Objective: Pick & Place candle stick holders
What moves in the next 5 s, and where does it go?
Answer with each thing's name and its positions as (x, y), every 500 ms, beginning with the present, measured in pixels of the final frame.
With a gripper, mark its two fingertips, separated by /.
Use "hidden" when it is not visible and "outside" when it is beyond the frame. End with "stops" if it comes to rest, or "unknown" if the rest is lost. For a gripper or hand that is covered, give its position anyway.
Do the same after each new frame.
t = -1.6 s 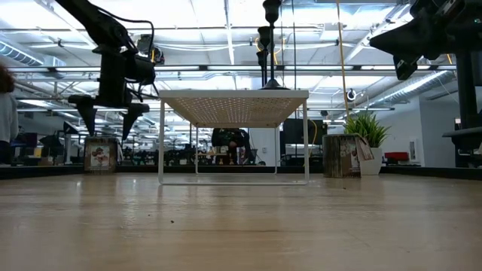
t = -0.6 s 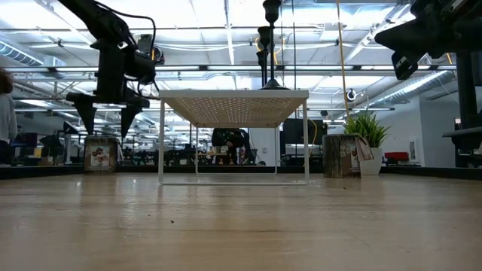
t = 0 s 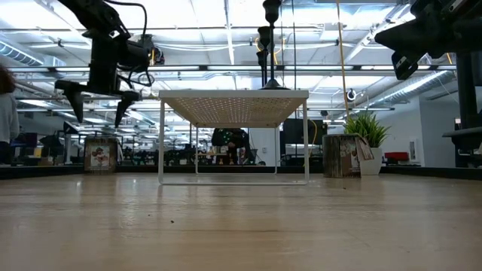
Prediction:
wooden log candle holder with snowman picture: (101, 155) (101, 155) (101, 155) (104, 155) (108, 155) (110, 155) stops
robot's left gripper: (79, 123)/(114, 128) (80, 129)/(116, 133) (81, 130)/(116, 135) (83, 141)/(118, 143) (87, 141)/(123, 142) (89, 134)/(123, 134) (101, 133)/(133, 131) (96, 134)/(129, 133) (100, 143)/(132, 143) (97, 148)/(130, 149) (95, 156)/(128, 158)

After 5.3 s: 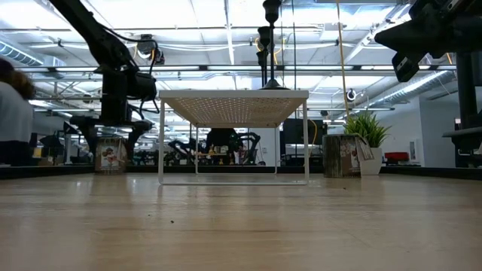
wooden log candle holder with snowman picture: (111, 155) (112, 155) (116, 146) (122, 130) (127, 114) (152, 93) (182, 70) (204, 65) (214, 87) (215, 90) (216, 93)
robot's left gripper: (95, 155)/(127, 158) (96, 155)/(128, 158) (99, 156)/(128, 157) (99, 156)/(129, 157) (111, 128)/(139, 125) (139, 70)/(164, 61) (172, 57)/(195, 44) (198, 70)/(220, 61) (205, 95)/(229, 90) (206, 98)/(229, 94) (207, 104)/(232, 99)

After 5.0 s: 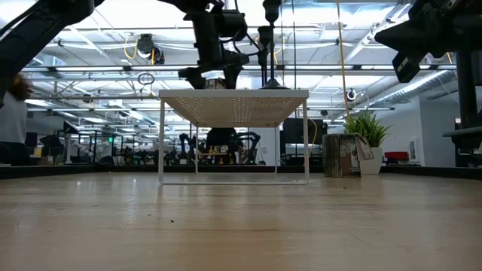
robot's left gripper: (207, 104)/(232, 99) (210, 104)/(234, 98) (210, 105)/(234, 98) (205, 105)/(229, 100) (201, 105)/(226, 101) (206, 104)/(230, 99) (212, 103)/(236, 98) (211, 102)/(234, 97) (209, 89)/(233, 83) (204, 60)/(227, 49) (188, 19)/(208, 3)

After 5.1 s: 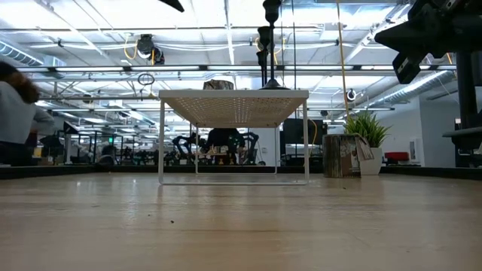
robot's left gripper: (185, 13)/outside (175, 1)/outside (192, 7)/outside (191, 21)/outside (164, 33)/outside (147, 46)/(152, 15) (136, 53)/(136, 19) (136, 54)/(136, 18) (136, 47)/(129, 9) (127, 42)/(116, 6) (118, 44)/(105, 7)
robot's right gripper: (377, 37)/(377, 37) (377, 36)/(377, 36) (376, 37)/(376, 37) (375, 37)/(374, 38) (364, 34)/(361, 38) (354, 63)/(352, 67) (349, 72)/(348, 76) (349, 73)/(349, 76) (349, 72)/(349, 77) (350, 94)/(354, 98) (341, 101)/(348, 105)

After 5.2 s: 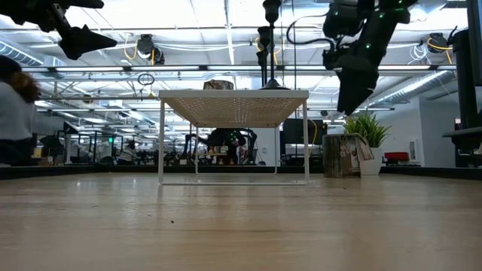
robot's left gripper: (118, 44)/(103, 7) (117, 44)/(102, 5) (117, 42)/(100, 3) (116, 41)/(98, 1) (116, 42)/(98, 0) (116, 28)/outside (115, 27)/outside stops
robot's right gripper: (340, 107)/(348, 112) (339, 123)/(347, 124) (334, 124)/(341, 126) (334, 133)/(341, 132) (336, 125)/(344, 124) (337, 129)/(344, 127) (331, 136)/(338, 135) (328, 127)/(336, 128) (331, 130)/(338, 132) (335, 141)/(342, 142) (331, 143)/(338, 144)

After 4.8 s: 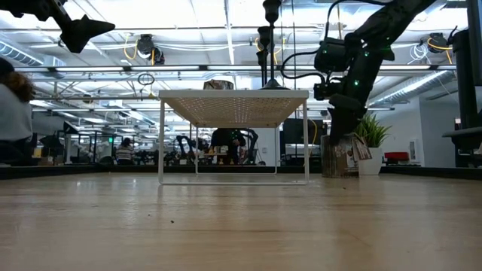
robot's right gripper: (331, 140)/(338, 140) (334, 149)/(340, 148) (327, 147)/(334, 146) (326, 146)/(333, 145) (331, 152)/(339, 150) (329, 151)/(338, 148) (330, 151)/(339, 147) (329, 146)/(338, 143) (333, 145)/(342, 141) stops

